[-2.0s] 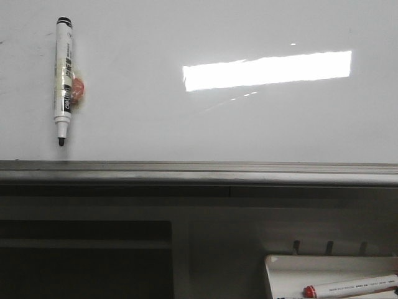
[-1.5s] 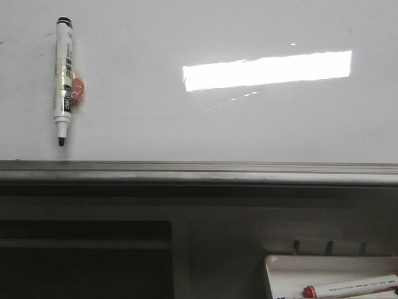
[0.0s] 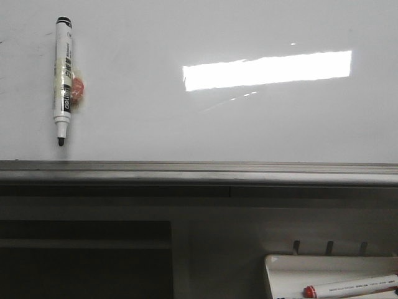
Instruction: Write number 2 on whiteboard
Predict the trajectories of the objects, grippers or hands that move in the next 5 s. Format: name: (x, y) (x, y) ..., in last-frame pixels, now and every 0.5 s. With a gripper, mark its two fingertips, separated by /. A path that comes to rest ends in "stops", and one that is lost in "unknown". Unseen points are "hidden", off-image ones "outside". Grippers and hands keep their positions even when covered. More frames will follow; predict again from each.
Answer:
black-tipped white marker with taped red magnet: (63, 81) (63, 81) (63, 81) (63, 81) (63, 81) (63, 81) (63, 81) (71, 79) (101, 73) (108, 87) (107, 105)
left gripper: outside outside outside outside outside outside (62, 86)/(87, 113) (79, 97)/(86, 120) (78, 111)/(93, 127) (69, 116)/(84, 146) (63, 125)/(77, 162)

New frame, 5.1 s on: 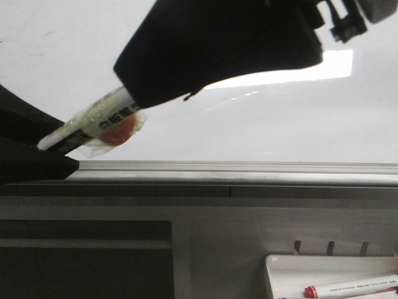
black-tipped white marker with taped red magnet: (104, 111) (103, 112) (103, 101) (101, 60) (148, 27) (154, 26) (158, 29) (160, 26) (153, 39) (159, 35) (168, 19)
left gripper: (62, 128)/(76, 165) (61, 129)/(76, 168) (50, 76)/(53, 145) outside outside outside outside outside outside outside outside
right gripper: (131, 92)/(126, 76) (131, 92)/(126, 78) (127, 81)/(123, 67) (124, 40)/(120, 28) (170, 11)/(167, 2) (178, 8)/(173, 0) (183, 12)/(178, 2) (183, 11)/(178, 3) (176, 23)/(171, 11) (182, 20)/(177, 11) (192, 8)/(187, 4)

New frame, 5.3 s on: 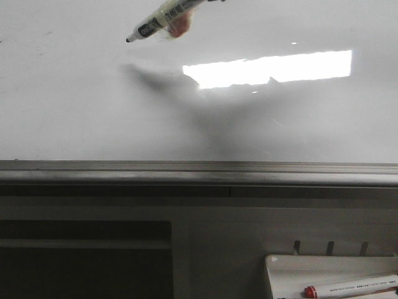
black-tipped white marker with taped red magnet: (173, 10) (177, 7) (180, 5) (183, 2) (182, 44) (157, 61) (160, 52) (172, 38) (156, 39) (121, 51) (101, 46)
left gripper: outside outside outside outside outside outside outside outside outside (57, 62)/(75, 113) (66, 72)/(88, 121)
right gripper: (198, 0)/(193, 0) (200, 0)/(195, 0) (203, 0)/(197, 0) (205, 0)/(200, 0) (203, 30)/(197, 20) (174, 47)/(167, 35) (183, 35)/(176, 24) (204, 15)/(196, 7) (188, 13)/(179, 3) (147, 22)/(136, 9) (132, 11)/(122, 0)

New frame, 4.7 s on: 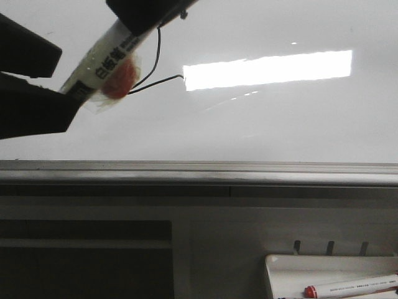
black-tipped white marker with taped red magnet: (107, 56) (105, 46) (81, 44) (49, 51) (27, 65) (33, 60) (37, 58) (41, 57) (38, 60) (34, 66) (34, 66)
left gripper: (57, 62)/(75, 113) (67, 74)/(89, 116) (50, 76)/(70, 103) (32, 68)/(50, 97) (24, 56)/(39, 96) (34, 53)/(47, 91) (37, 53)/(51, 88) (37, 51)/(54, 85) (38, 57)/(58, 93) (46, 60)/(68, 100) outside
right gripper: (131, 26)/(119, 11) (133, 12)/(123, 0) outside outside outside outside outside outside outside outside outside

